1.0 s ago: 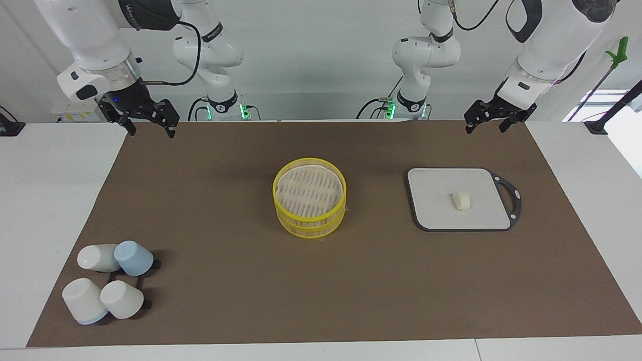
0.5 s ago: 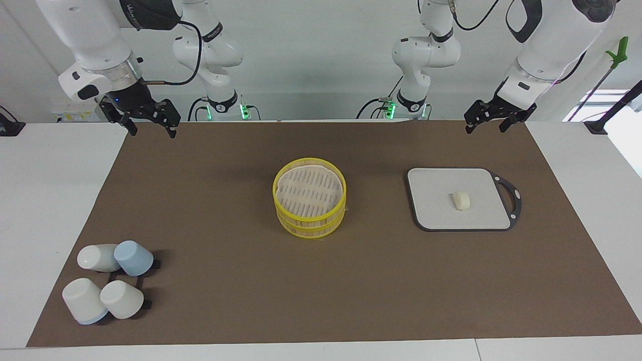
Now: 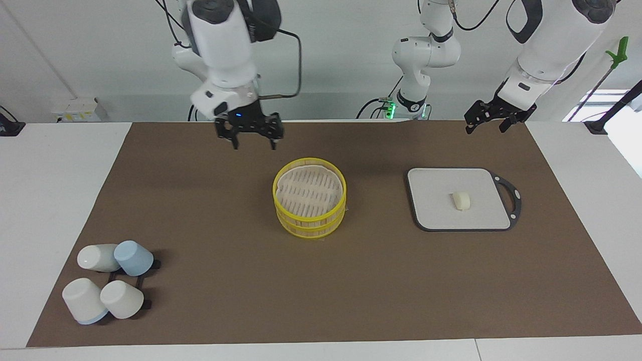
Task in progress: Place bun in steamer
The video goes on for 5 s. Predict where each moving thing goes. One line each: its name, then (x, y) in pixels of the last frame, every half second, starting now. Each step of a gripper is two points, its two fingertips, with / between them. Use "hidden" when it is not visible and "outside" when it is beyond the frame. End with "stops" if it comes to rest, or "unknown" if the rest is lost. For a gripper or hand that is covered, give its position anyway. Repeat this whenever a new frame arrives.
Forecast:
yellow-rimmed steamer lid: (310, 192) (310, 192) (310, 192) (309, 192) (277, 190) (183, 179) (130, 164) (128, 163) (132, 164) (154, 169) (235, 185)
small white bun: (461, 201) (461, 201) (461, 201) (461, 201) (463, 201) (457, 202) (418, 200) (353, 199) (321, 203) stops
robot's left gripper: (470, 132)/(501, 130) (463, 158)/(490, 156) (450, 189)/(475, 187) (450, 198)/(473, 197) (453, 202)/(470, 201) (458, 202)/(466, 201) (400, 202)/(408, 198) (316, 200)/(324, 198) (309, 209)/(323, 204) (330, 198)/(354, 188) (436, 159)/(464, 152)
robot's right gripper: (238, 148)/(272, 149) (323, 194)/(353, 195) (328, 193)/(356, 194) (338, 194)/(347, 194) (327, 196)/(330, 196) (221, 164)/(224, 164) (170, 146)/(173, 146) (176, 146)/(179, 145) (178, 147)/(180, 146) (191, 154)/(194, 153) (271, 174)/(274, 173)

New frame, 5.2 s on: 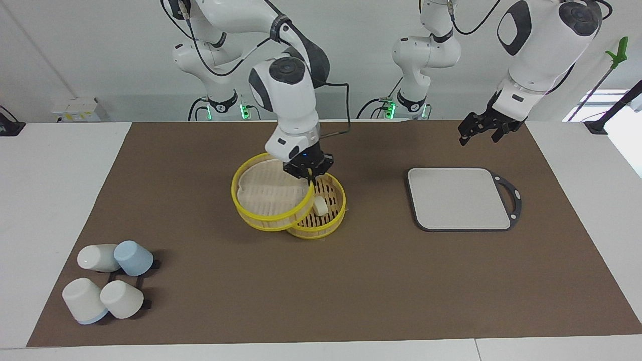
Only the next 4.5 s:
yellow-rimmed steamer lid: (273, 192) (304, 194) (306, 194) stops
robot's left gripper: (463, 144)/(493, 140) (467, 125)/(498, 123) (473, 126)/(504, 125) (476, 125)/(509, 123) (475, 131)/(507, 129) stops
robot's right gripper: (311, 185)/(314, 184) (339, 191)/(341, 190) (346, 192)/(348, 191) (344, 192)/(347, 192) (340, 192)/(347, 191) (319, 185)/(349, 184) (218, 169)/(253, 168) (158, 120)/(195, 118) (152, 121)/(188, 120) (149, 126)/(185, 126)

